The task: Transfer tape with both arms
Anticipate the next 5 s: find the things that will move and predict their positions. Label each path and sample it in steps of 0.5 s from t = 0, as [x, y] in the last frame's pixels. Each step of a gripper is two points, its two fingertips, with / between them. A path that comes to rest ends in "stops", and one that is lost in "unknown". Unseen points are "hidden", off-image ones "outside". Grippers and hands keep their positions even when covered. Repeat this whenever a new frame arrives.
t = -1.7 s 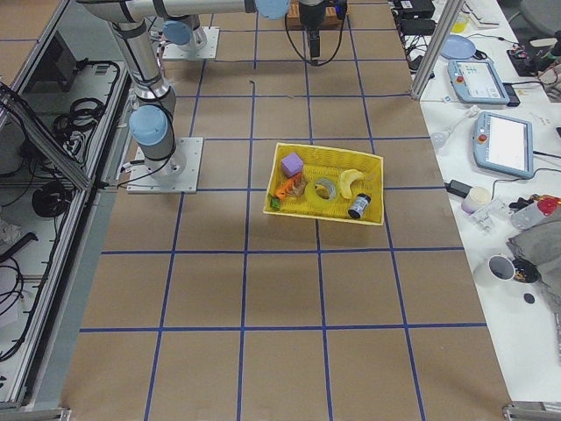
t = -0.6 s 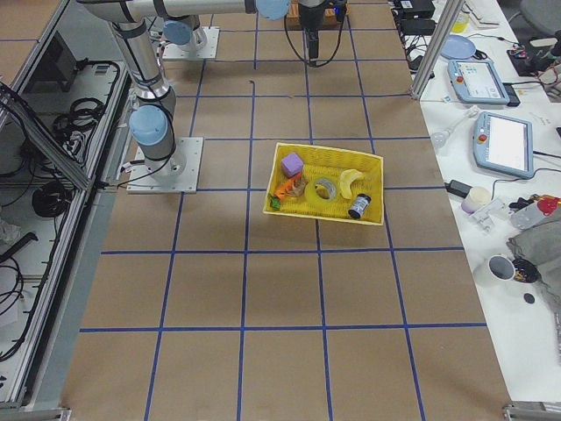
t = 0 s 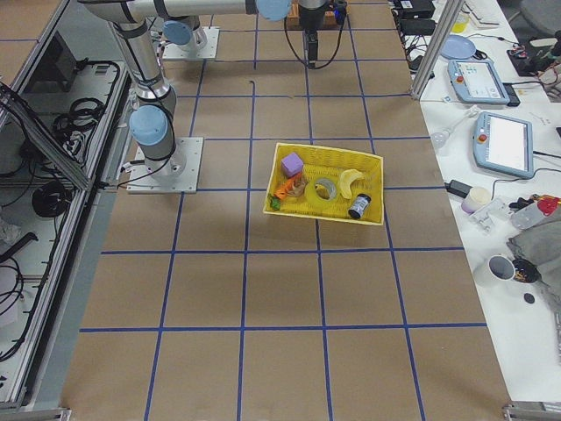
yellow tape roll: [322, 192] [322, 192] [322, 192] [322, 192] [322, 192] [322, 192] [322, 192] [322, 189] [322, 177] [323, 144] [325, 110]
robot's right gripper: [309, 51]/[311, 68] [310, 51]/[312, 68] [310, 52]/[312, 69] [316, 82]/[319, 102] [318, 133]/[328, 154] [315, 162]/[326, 181] [310, 171]/[320, 188] [312, 178]/[316, 185] [319, 173]/[321, 177] [331, 133]/[334, 138] [329, 89]/[331, 93]

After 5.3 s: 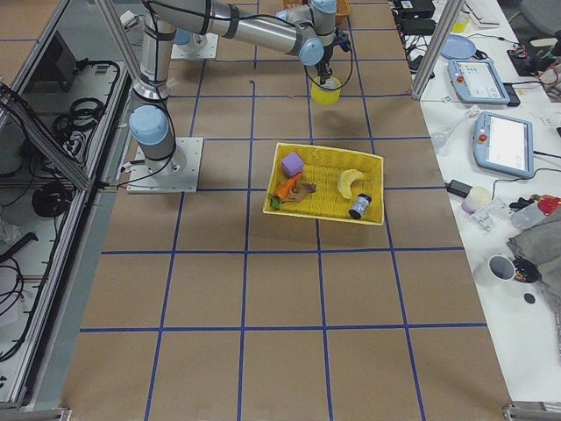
yellow tape roll: [325, 91] [318, 92] [312, 93] [312, 93] [312, 93] [312, 93] [312, 93] [312, 93] [312, 93] [312, 90] [315, 69]
robot's left gripper: outside/[304, 8] outside/[304, 8] outside/[304, 8] outside/[305, 8] outside/[305, 7] outside/[305, 8] [305, 20]/[305, 31] [306, 54]/[307, 65] [310, 72]/[311, 83] [311, 81]/[312, 90] [310, 81]/[310, 84]
robot's right gripper: [321, 82]/[323, 85] [310, 81]/[312, 85] [307, 84]/[309, 88] [312, 64]/[318, 76] [311, 53]/[316, 69] [307, 53]/[309, 70] [310, 48]/[313, 66] stops

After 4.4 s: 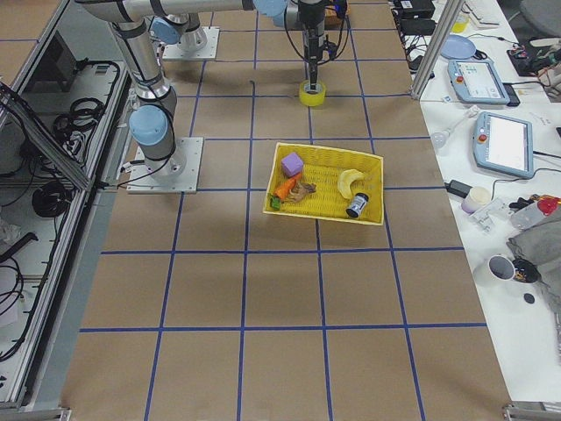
yellow tape roll: [312, 93] [315, 72] [317, 51] hidden hidden hidden hidden hidden hidden hidden hidden
robot's left gripper: [311, 80]/[312, 89] [310, 83]/[310, 86] [315, 54]/[315, 56] [318, 19]/[318, 22] [312, 1]/[312, 3] outside/[307, 2] [307, 6]/[307, 8] [311, 1]/[311, 5] outside outside/[314, 5] outside/[303, 4]

